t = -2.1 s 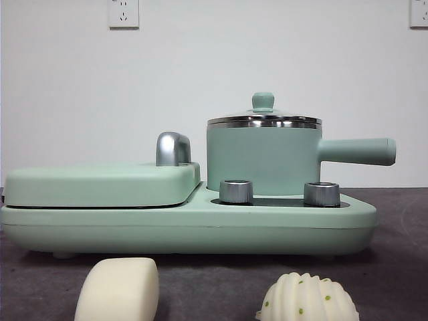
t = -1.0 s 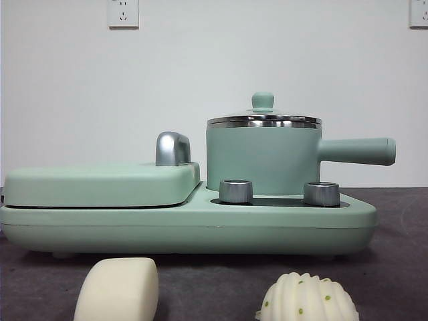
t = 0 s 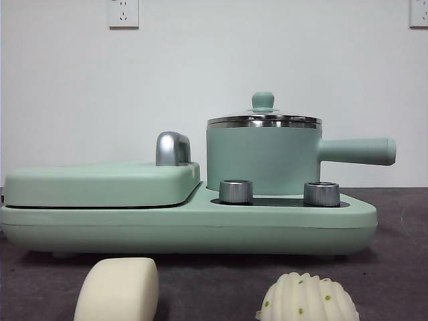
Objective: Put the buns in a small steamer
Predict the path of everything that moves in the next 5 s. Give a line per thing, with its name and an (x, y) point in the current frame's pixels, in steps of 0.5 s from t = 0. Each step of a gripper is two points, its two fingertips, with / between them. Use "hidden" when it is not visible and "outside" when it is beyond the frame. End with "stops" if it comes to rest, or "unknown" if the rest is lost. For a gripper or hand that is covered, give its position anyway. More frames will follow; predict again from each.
glass lid with green knob: (264, 115) (264, 115) (264, 115) (264, 115) (264, 115) (264, 115) (264, 115) (263, 113) (251, 86) (186, 36) (114, 31)
left gripper: outside outside outside outside (214, 50)/(236, 37) (257, 76)/(283, 66) (253, 106)/(280, 102) (258, 105)/(276, 101) (246, 75)/(264, 71) (182, 22)/(202, 16) (113, 15)/(134, 9)

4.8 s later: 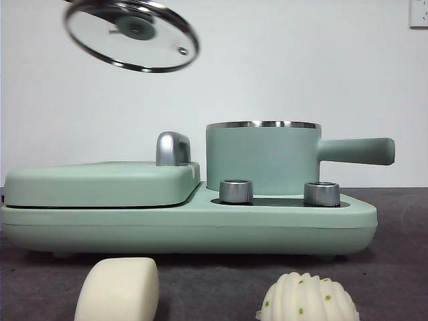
glass lid with green knob: (132, 34) (91, 28) (65, 23) (65, 23) (65, 23) (65, 23) (65, 23) (65, 23) (66, 21) stops
smooth white bun: (118, 294) (118, 294) (118, 294) (118, 294) (144, 282) (222, 122) (266, 47) (248, 104) hidden hidden hidden
left gripper: (131, 18)/(152, 11) (90, 11)/(111, 6) (64, 7)/(85, 3) (64, 7)/(85, 3) (64, 7)/(85, 3) (64, 7)/(85, 3) (64, 7)/(85, 3) (64, 7)/(85, 3) (65, 4)/(86, 1) stops
right gripper: outside outside (113, 237)/(146, 215) (86, 319)/(134, 303) (136, 294)/(163, 276) (210, 119)/(246, 117) (252, 39)/(290, 44) (237, 99)/(267, 100) (228, 133)/(259, 132) outside outside

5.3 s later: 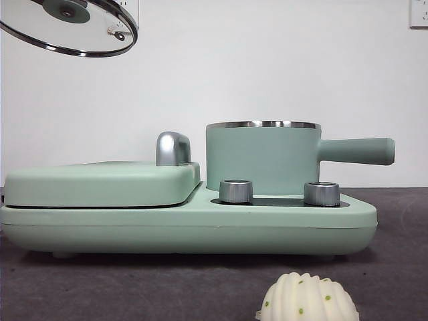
glass lid with green knob: (66, 20) (66, 20) (67, 21) (68, 27) (68, 27) (68, 27) (68, 27) (68, 27) (68, 27) (66, 29) (65, 31)
ridged bun with green specks: (308, 302) (308, 302) (308, 302) (308, 302) (306, 305) (300, 140) (283, 15) (274, 63) (273, 116) hidden hidden
left gripper: (66, 3)/(87, 1) (66, 3)/(87, 1) (66, 5)/(88, 2) (66, 13)/(88, 9) (66, 13)/(88, 9) (66, 13)/(88, 9) (66, 13)/(88, 9) (66, 13)/(88, 9) (66, 13)/(88, 9) (65, 14)/(87, 10) (64, 16)/(86, 12)
right gripper: outside (229, 28)/(257, 58) (301, 265)/(302, 217) (294, 320)/(301, 286) (298, 320)/(301, 304) outside outside (261, 55)/(290, 54) (259, 125)/(283, 122) (252, 98)/(279, 101) (258, 39)/(288, 52)

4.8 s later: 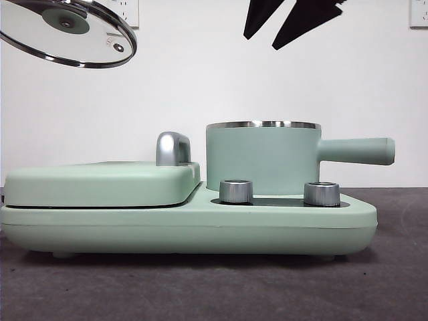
glass lid with green knob: (65, 31) (65, 31) (86, 32) (170, 45) (232, 78) (263, 94) (265, 104) (262, 109) (262, 113) stops
left gripper: (64, 16)/(86, 12) (64, 16)/(86, 12) (87, 18)/(109, 13) (166, 29)/(186, 24) (227, 65)/(245, 59) (259, 83)/(276, 77) (261, 93)/(278, 88) (258, 99)/(276, 95) (258, 106)/(276, 102) stops
right gripper: (247, 37)/(276, 48) (272, 41)/(303, 57) (327, 53)/(358, 65) (373, 10)/(402, 18) (382, 0)/(409, 7) (385, 0)/(411, 10) (386, 0)/(412, 11) stops

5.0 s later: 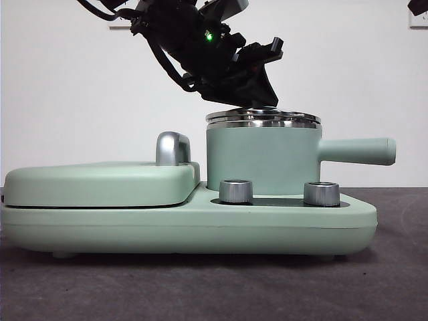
left gripper: (259, 106)/(277, 103) (256, 107)/(277, 104) (255, 107)/(277, 104) (251, 105)/(276, 101) (215, 77)/(241, 63) (152, 65)/(180, 47) (57, 55)/(85, 40) (21, 29)/(37, 19) (16, 23)/(22, 16) (6, 23)/(10, 15) outside
right gripper: (387, 0)/(413, 13) (387, 0)/(413, 13) (387, 0)/(413, 13) (387, 0)/(413, 13) (387, 0)/(413, 13) (368, 5)/(400, 24) (308, 18)/(340, 36) (290, 8)/(309, 19) (290, 5)/(296, 11) stops

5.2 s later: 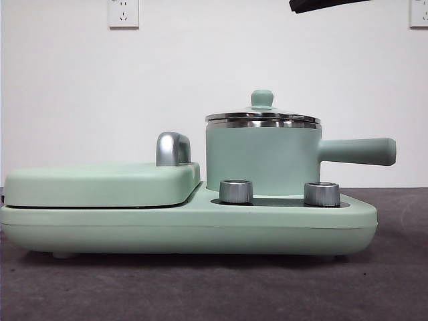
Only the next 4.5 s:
right gripper: (291, 5)/(295, 11) (290, 5)/(295, 10) (322, 6)/(326, 11) (375, 7)/(379, 13) outside outside outside outside outside outside

